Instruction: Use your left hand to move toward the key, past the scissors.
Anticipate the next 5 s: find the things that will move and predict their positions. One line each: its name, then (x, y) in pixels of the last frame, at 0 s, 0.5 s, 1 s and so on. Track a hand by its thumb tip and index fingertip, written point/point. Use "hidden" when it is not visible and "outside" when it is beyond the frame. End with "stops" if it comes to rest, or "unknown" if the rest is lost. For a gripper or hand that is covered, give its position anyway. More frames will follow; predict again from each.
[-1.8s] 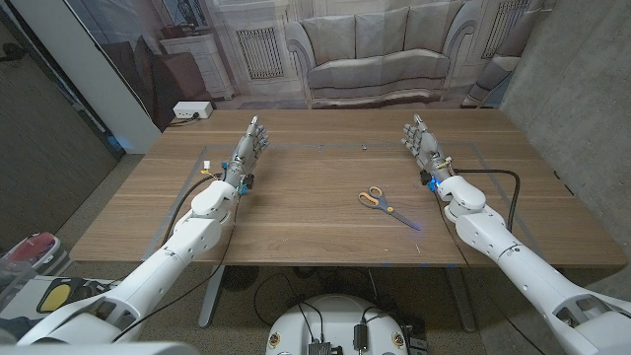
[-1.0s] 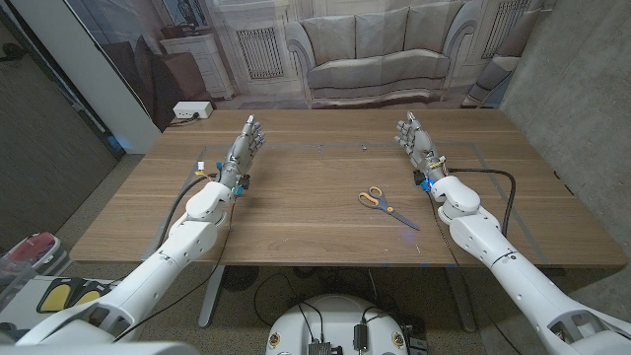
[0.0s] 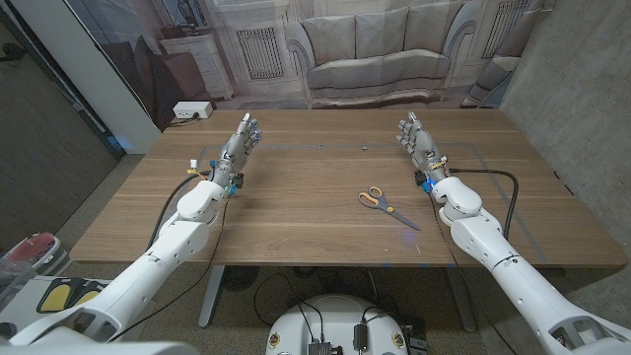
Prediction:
left robot hand: (247, 113)/(255, 121) (245, 110)/(251, 117) (244, 111)/(246, 116) (243, 113)/(242, 114) (244, 113)/(238, 112) (244, 115)/(235, 112) (240, 116)/(228, 111) (238, 116)/(224, 109) (237, 116)/(219, 107) (235, 116)/(216, 106) (233, 118)/(211, 106)
right robot hand: (411, 111)/(399, 122) (411, 111)/(400, 123) (413, 108)/(402, 119) (415, 105)/(404, 116) (416, 103)/(405, 113) (420, 104)/(409, 113) (422, 104)/(411, 114) (424, 104)/(413, 115) stops

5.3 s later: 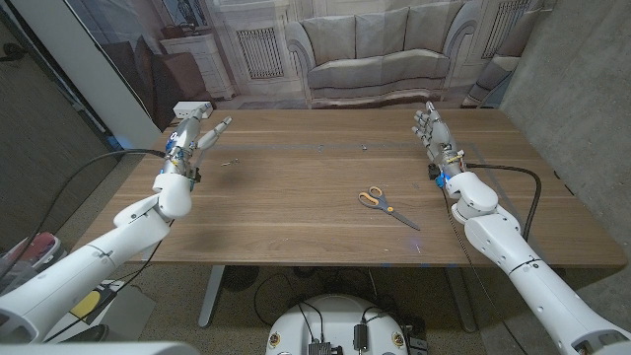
left robot hand: (231, 118)/(206, 106) (232, 119)/(207, 106) (233, 120)/(206, 108) (233, 121)/(206, 109) (232, 122)/(207, 110) (232, 124)/(208, 111) (234, 129)/(212, 116) (235, 133)/(216, 120) (237, 138)/(219, 124) (240, 141)/(222, 129) (242, 146)/(225, 134)

